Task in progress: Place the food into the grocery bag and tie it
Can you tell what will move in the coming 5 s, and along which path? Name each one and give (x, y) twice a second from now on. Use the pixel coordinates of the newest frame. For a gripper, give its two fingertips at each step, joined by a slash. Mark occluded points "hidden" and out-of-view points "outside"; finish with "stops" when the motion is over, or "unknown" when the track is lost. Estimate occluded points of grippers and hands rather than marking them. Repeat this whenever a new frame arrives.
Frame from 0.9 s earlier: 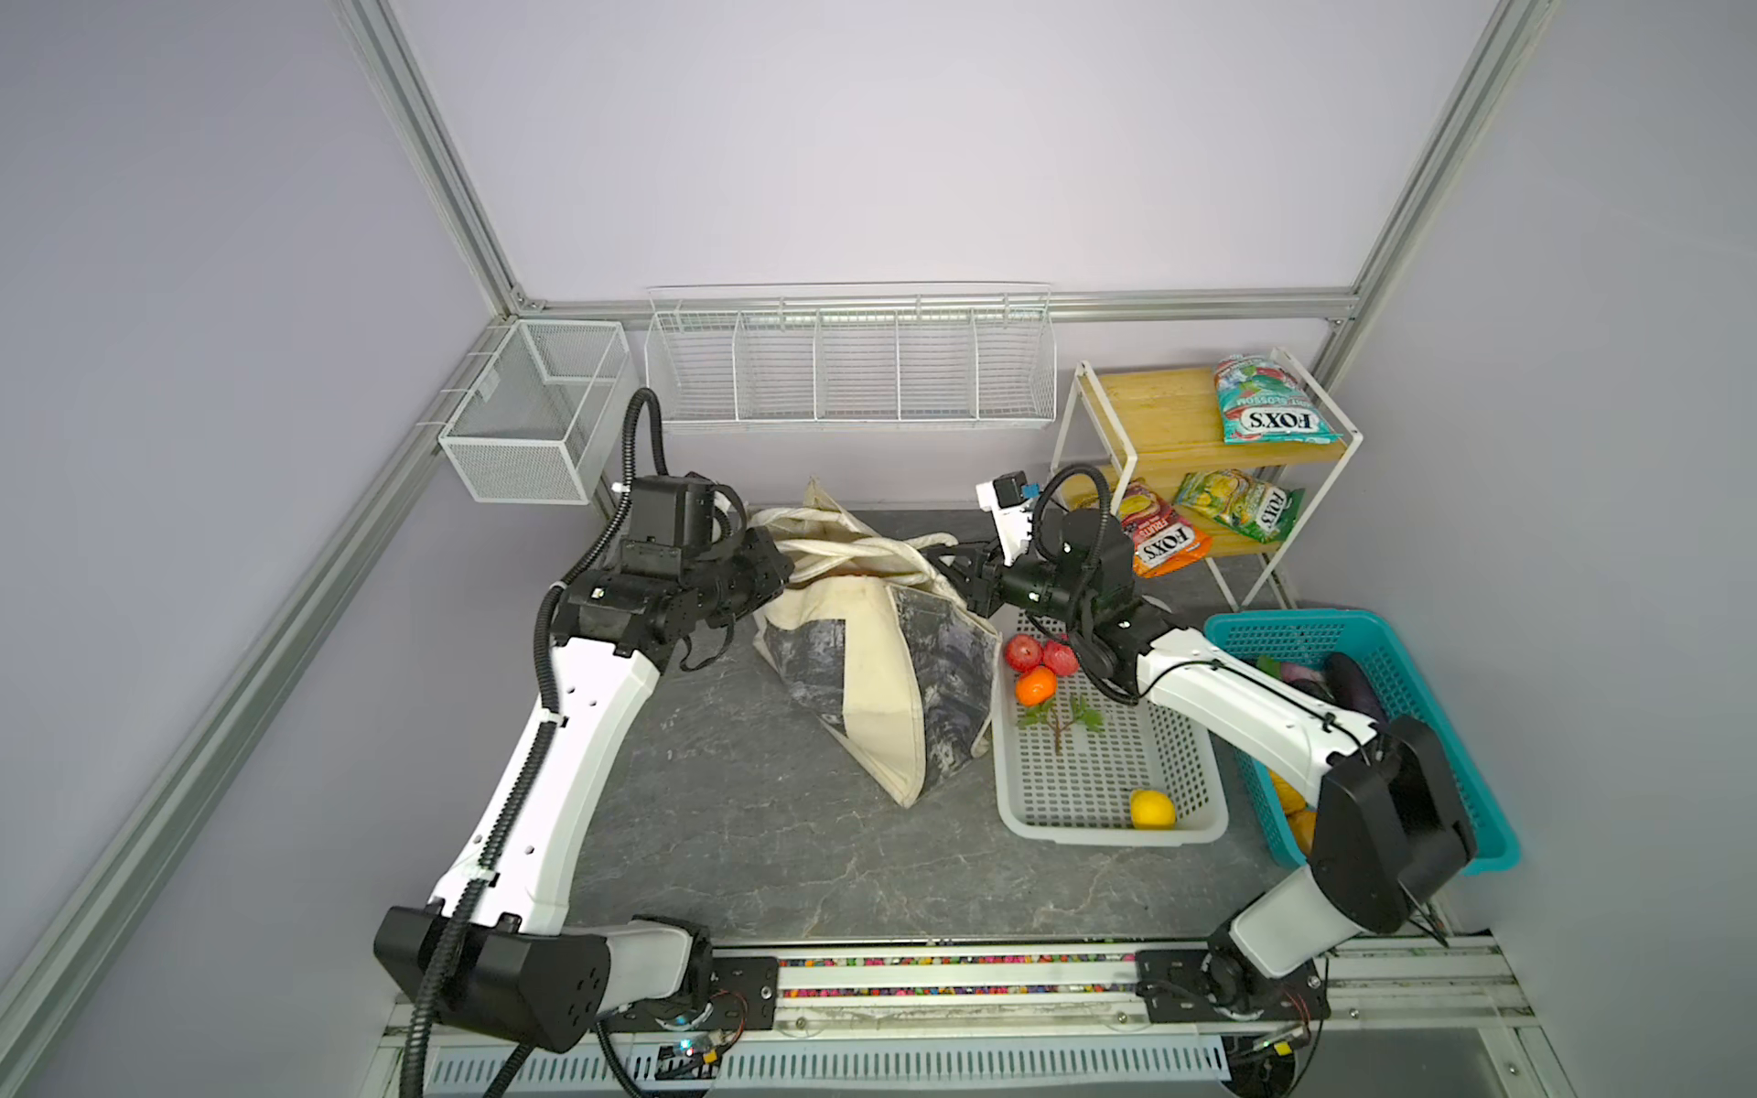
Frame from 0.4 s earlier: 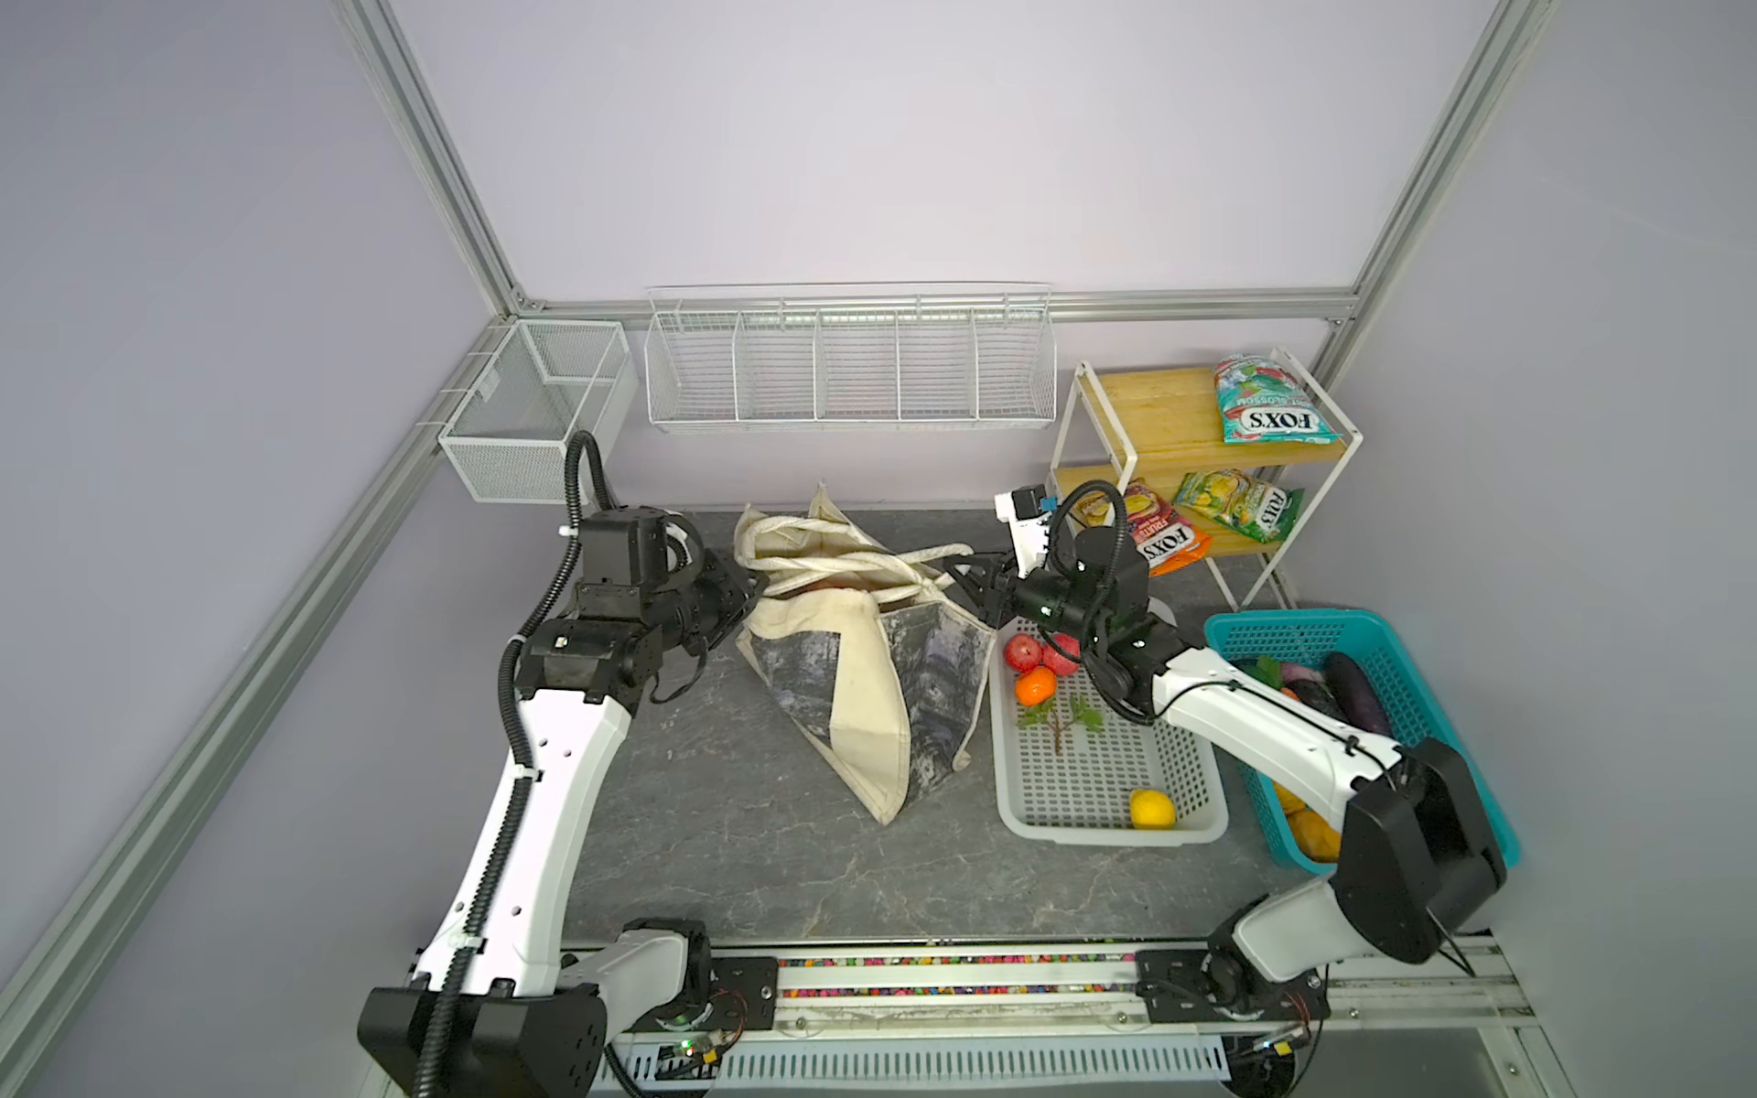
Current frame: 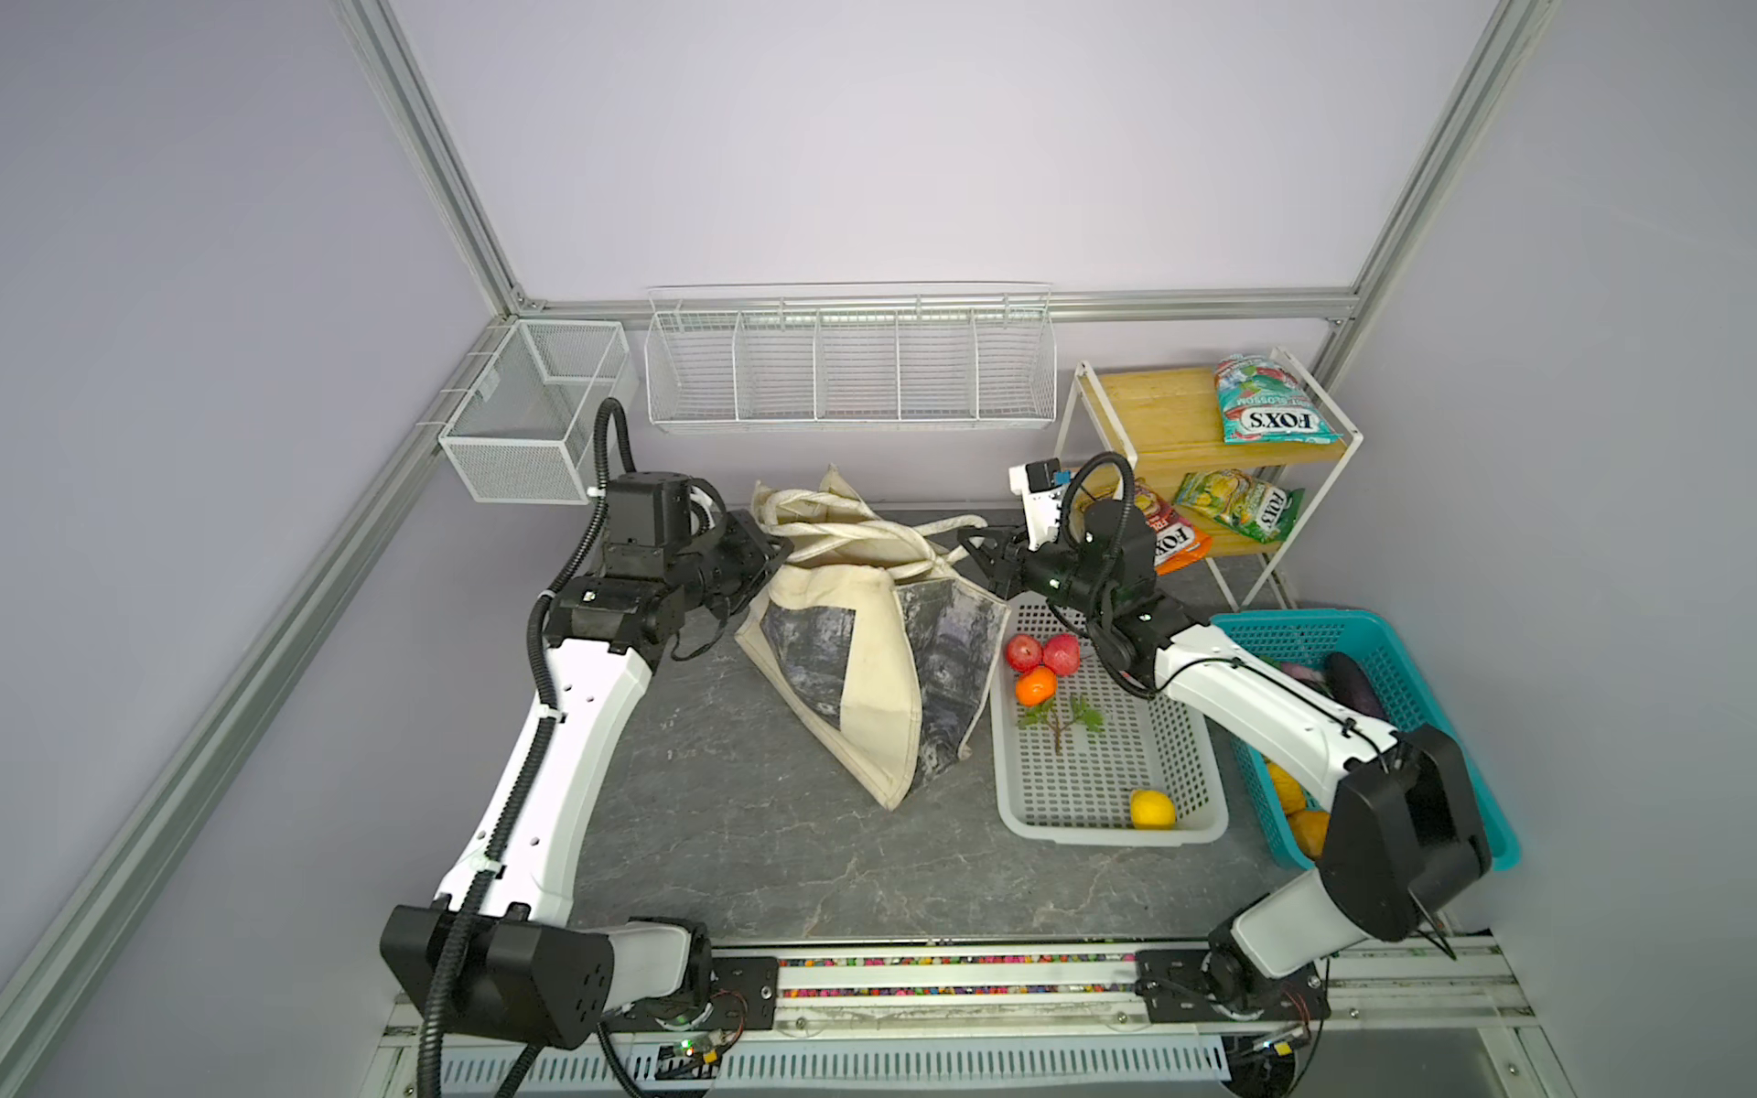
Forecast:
cream canvas tote bag with dark print: (868, 637) (889, 634) (889, 637) (872, 649) (863, 658) (867, 664) (870, 671) (873, 678) (889, 672) stops
red-yellow apple: (1060, 653) (1060, 653) (1060, 653) (1060, 653) (1060, 653) (1060, 653) (1060, 653) (1060, 653) (1087, 655) (1104, 656) (1109, 656)
robot's left gripper: (784, 548)/(786, 546) (842, 566)/(843, 565) (836, 593)/(837, 591) (741, 625)/(743, 623) (705, 617)/(707, 615) (691, 631)/(693, 628) (693, 641)/(694, 639) (687, 655)/(688, 653) (739, 644)/(741, 642) (738, 646)/(742, 640) (741, 676)/(766, 641)
robot's right gripper: (960, 532)/(963, 531) (951, 518)/(954, 517) (946, 513)/(949, 512) (963, 536)/(967, 535) (986, 549)/(989, 548) (995, 574)/(999, 573) (1005, 584)/(1008, 583) (1011, 593)/(1014, 593) (1035, 572)/(1039, 572) (1029, 556)/(1040, 554) (1001, 566)/(1030, 557)

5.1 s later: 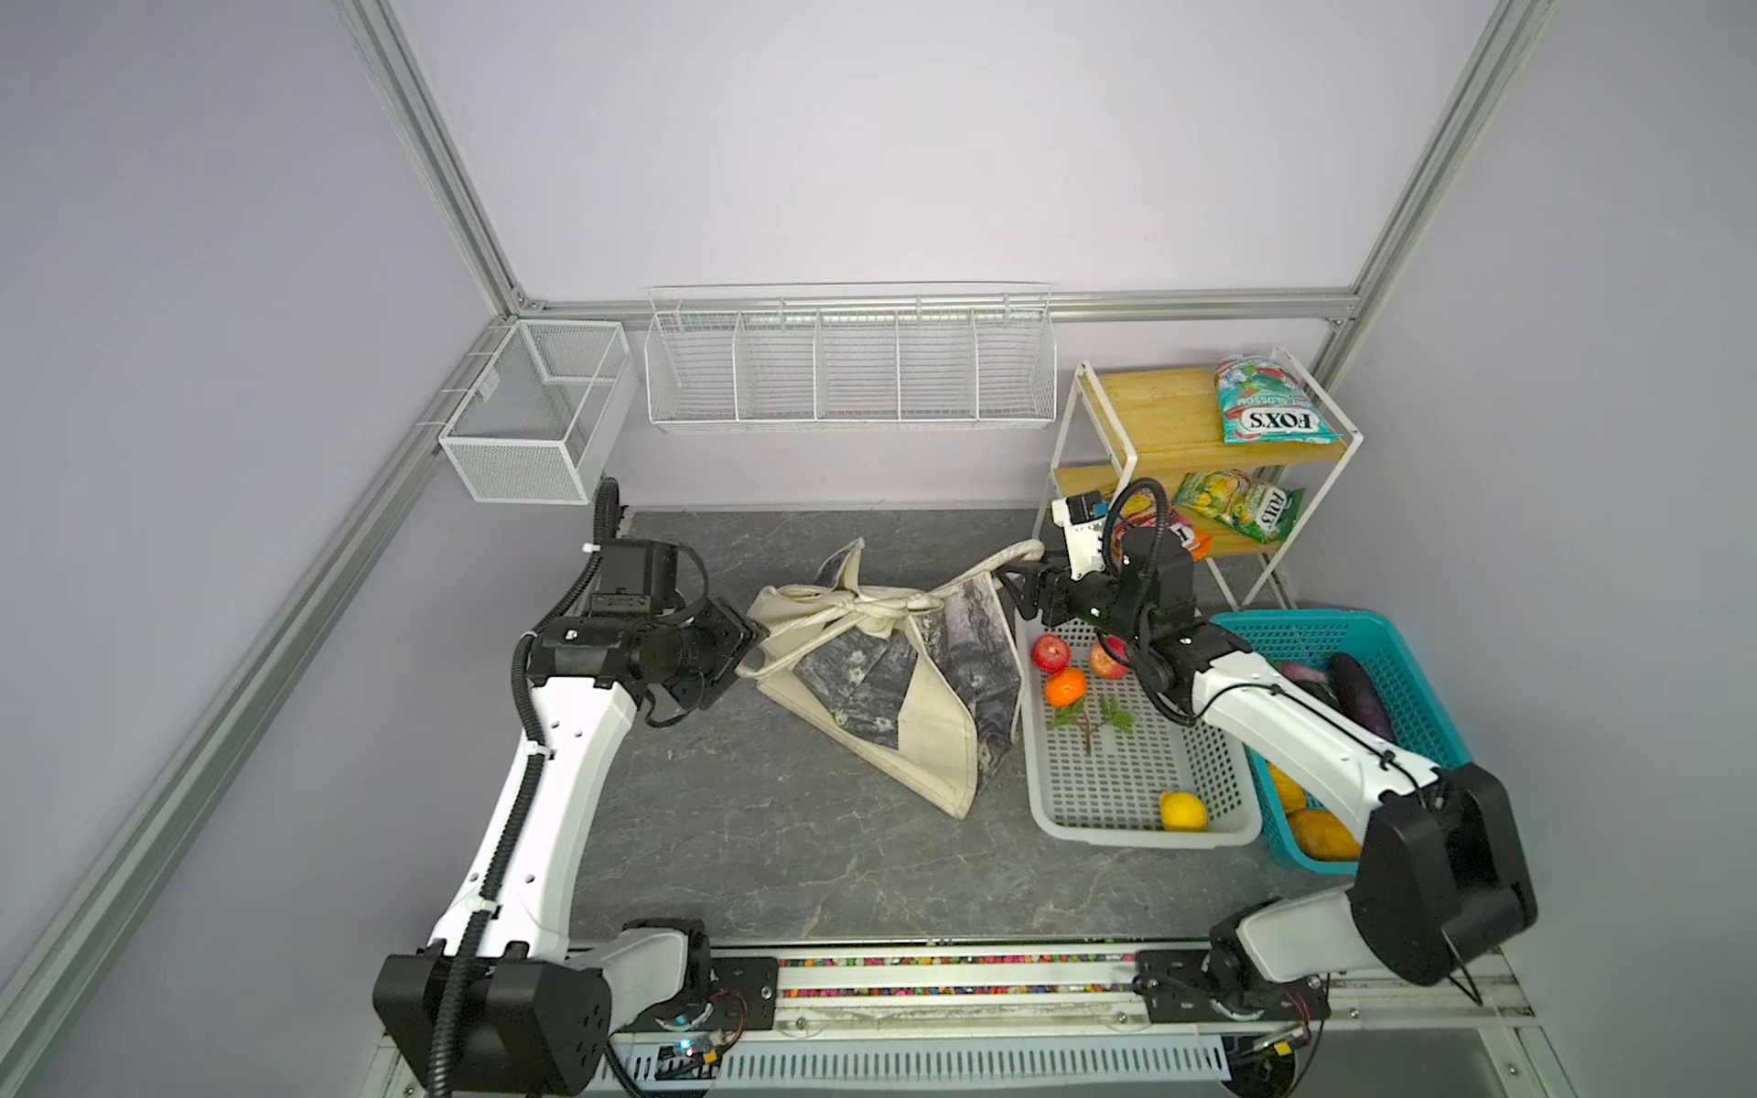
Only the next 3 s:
robot's left gripper: (737, 673)/(765, 633) (677, 658)/(719, 610) (559, 646)/(614, 599) (568, 695)/(634, 655) (580, 709)/(644, 671) (620, 679)/(682, 652) (648, 665)/(715, 646)
robot's right gripper: (997, 569)/(1034, 557) (1038, 560)/(1091, 542) (1144, 571)/(1208, 568) (1169, 624)/(1230, 631) (1166, 636)/(1226, 644) (1162, 622)/(1222, 628) (1156, 623)/(1216, 626)

